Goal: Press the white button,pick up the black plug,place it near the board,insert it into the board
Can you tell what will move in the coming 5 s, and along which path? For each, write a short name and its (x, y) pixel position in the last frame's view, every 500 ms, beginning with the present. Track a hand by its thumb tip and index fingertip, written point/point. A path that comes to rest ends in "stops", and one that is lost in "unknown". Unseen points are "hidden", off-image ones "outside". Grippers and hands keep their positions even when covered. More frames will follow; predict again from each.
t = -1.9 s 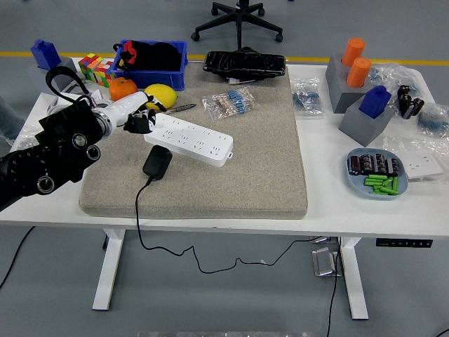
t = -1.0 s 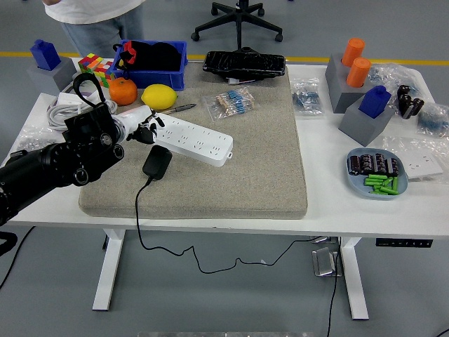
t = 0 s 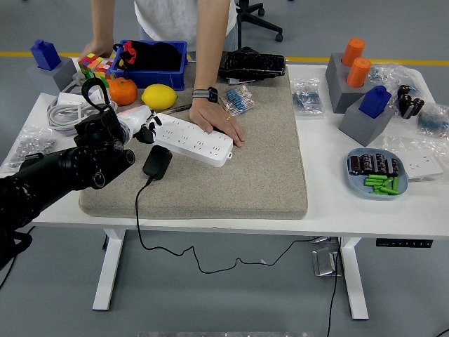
clear bag of resistors: (231, 102) (231, 101) (231, 101) (231, 101) (231, 101) (232, 102) (277, 96) (307, 96) stops
white and black robot hand: (152, 124)/(161, 125) (152, 126)/(161, 126) (156, 99)/(167, 98) (150, 95)/(154, 83) (159, 114)/(145, 89) (164, 145)/(137, 111) (172, 158)/(143, 124) (178, 167)/(151, 133) (175, 171)/(150, 141) (171, 173)/(151, 146) (173, 170)/(153, 145)
human hand on the right: (210, 132)/(239, 146) (214, 129)/(237, 146) (213, 129)/(237, 146) (213, 129)/(236, 144) (212, 128)/(235, 143) (212, 107)/(230, 126) (265, 95)/(279, 105) (215, 115)/(254, 128) (187, 122)/(235, 143) (193, 122)/(235, 144) (194, 122)/(235, 145)

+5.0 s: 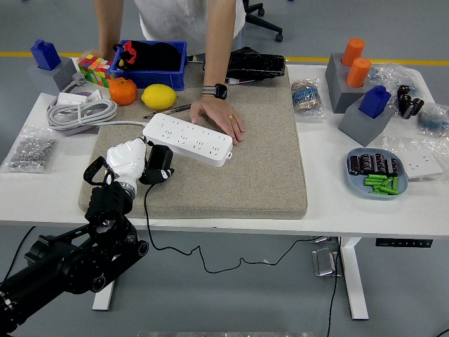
black plug adapter: (160, 161) (159, 164) (160, 161) (165, 142) (175, 138) (180, 139) (179, 140) (177, 139) (176, 139) (173, 139) (172, 141)
white and black robot hand: (173, 170)/(153, 145) (172, 168)/(152, 147) (173, 166)/(154, 145) (176, 147)/(159, 126) (187, 144)/(171, 123) (192, 145)/(177, 124) (191, 147)/(176, 126) (188, 146)/(173, 125) (187, 146)/(172, 125) (184, 146)/(168, 125) (183, 151)/(165, 126)
human hand on the right: (194, 122)/(235, 145) (194, 122)/(235, 145) (194, 122)/(235, 145) (194, 122)/(235, 145) (194, 122)/(235, 145) (194, 122)/(235, 145) (194, 122)/(235, 145) (194, 122)/(235, 145) (194, 122)/(235, 145) (194, 122)/(232, 144) (193, 123)/(224, 139)

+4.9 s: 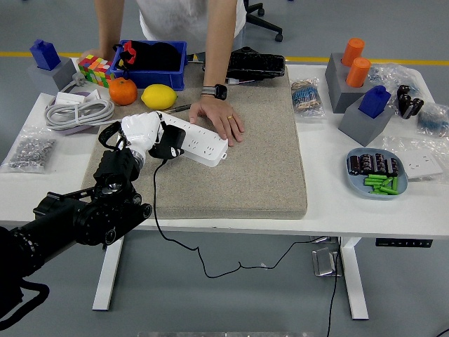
white and black robot hand: (183, 151)/(166, 127) (185, 149)/(165, 122) (187, 148)/(164, 117) (193, 142)/(165, 109) (194, 128)/(164, 97) (183, 138)/(169, 102) (176, 157)/(178, 134) (176, 159)/(181, 133) (173, 159)/(179, 131) (180, 155)/(184, 128) (179, 153)/(183, 126)

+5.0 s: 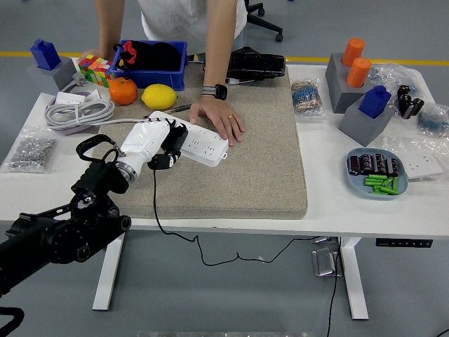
white and black robot hand: (179, 153)/(183, 126) (177, 152)/(177, 123) (180, 151)/(182, 124) (185, 143)/(188, 115) (182, 110)/(163, 74) (125, 90)/(99, 57) (78, 83)/(47, 54) (46, 76)/(13, 52) (33, 68)/(1, 47) (29, 65)/(0, 46) (22, 63)/(0, 45)
human hand on the left: (107, 60)/(81, 60) (107, 60)/(81, 60) (107, 60)/(81, 60) (107, 60)/(81, 60) (107, 60)/(81, 60) (107, 60)/(83, 60) (27, 15)/(18, 19) outside outside outside outside
human hand on the right: (193, 123)/(224, 139) (193, 123)/(224, 139) (193, 123)/(224, 139) (193, 123)/(224, 139) (193, 123)/(224, 139) (195, 122)/(231, 142) (162, 26)/(176, 34) outside outside outside outside

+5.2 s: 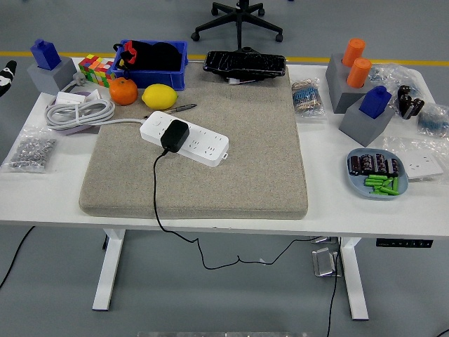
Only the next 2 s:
white and black robot hand: (13, 62)/(0, 44) (18, 67)/(0, 48) (20, 69)/(0, 49) (26, 70)/(0, 50) (29, 71)/(0, 51)

